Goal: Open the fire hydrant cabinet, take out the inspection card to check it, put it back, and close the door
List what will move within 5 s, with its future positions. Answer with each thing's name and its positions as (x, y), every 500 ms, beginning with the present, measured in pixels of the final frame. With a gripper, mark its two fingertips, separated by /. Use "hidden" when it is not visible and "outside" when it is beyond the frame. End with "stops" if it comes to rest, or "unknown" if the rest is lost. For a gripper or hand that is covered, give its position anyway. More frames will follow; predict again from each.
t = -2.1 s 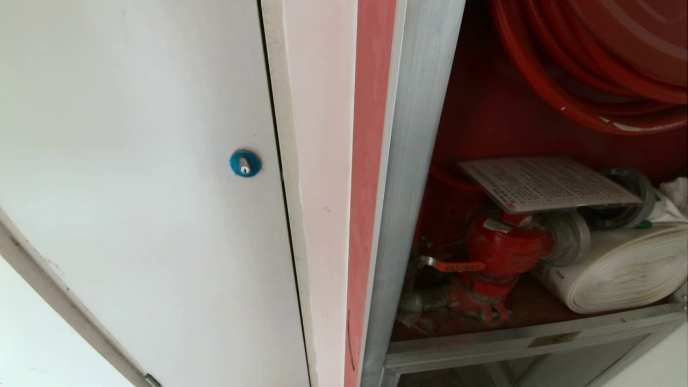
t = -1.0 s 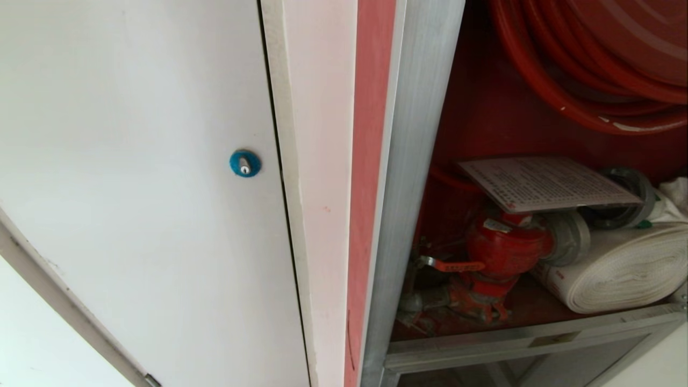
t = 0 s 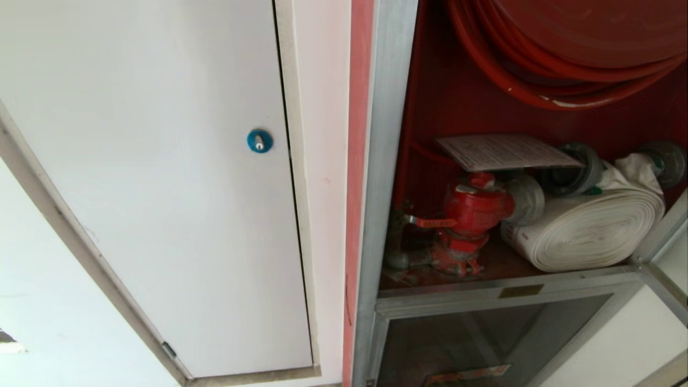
frosted glass cabinet door: (673, 262) (662, 225) (651, 188) (642, 168) (637, 159) stops

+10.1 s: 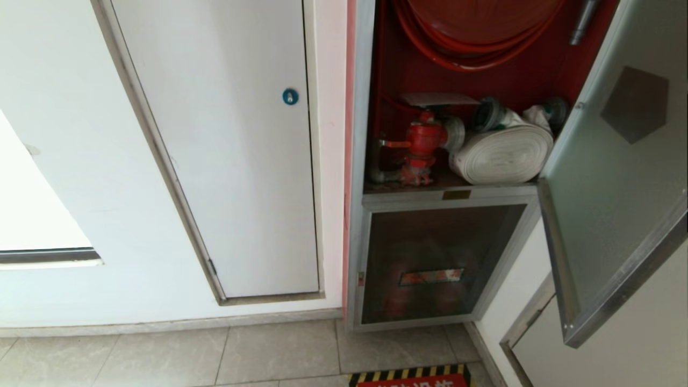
frosted glass cabinet door: (618, 148) (595, 120) (559, 109) (521, 99) (503, 95) stops
black robot gripper: outside (608, 160)/(684, 134) (551, 142)/(617, 117) (489, 122)/(546, 98) (458, 123)/(504, 101) (465, 137)/(516, 112) outside outside outside outside outside

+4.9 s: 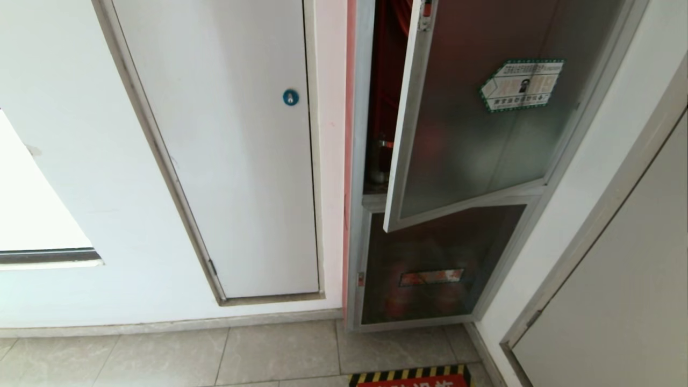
frosted glass cabinet door: (502, 95) (502, 95) (502, 95) (519, 102) (544, 114) (566, 140) (600, 208) (644, 311) (673, 375) stops

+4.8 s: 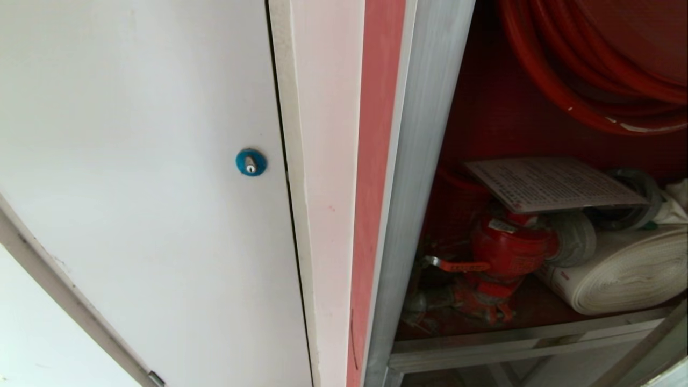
frosted glass cabinet door: (674, 375) (674, 375) (674, 375) (647, 311) (620, 247) (593, 195) (566, 169) (556, 163) (557, 162) stops
black robot gripper: outside outside outside outside outside (605, 240)/(602, 230) (541, 198)/(541, 190) (519, 188)/(520, 181) (518, 192)/(519, 184) (525, 196)/(525, 187) (540, 185)/(540, 175)

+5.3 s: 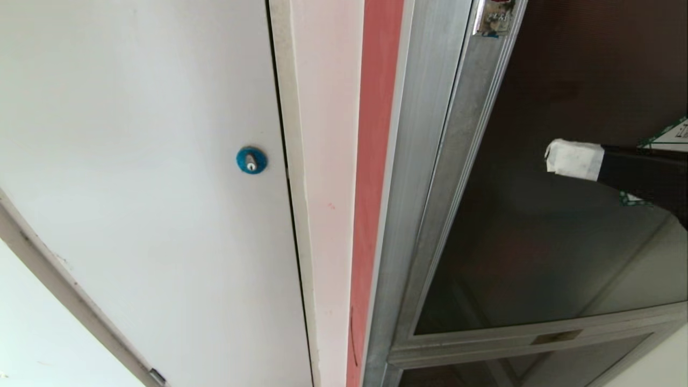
black robot gripper: (548, 162)/(548, 151) (586, 59)/(586, 47) outside outside outside outside outside outside outside outside outside

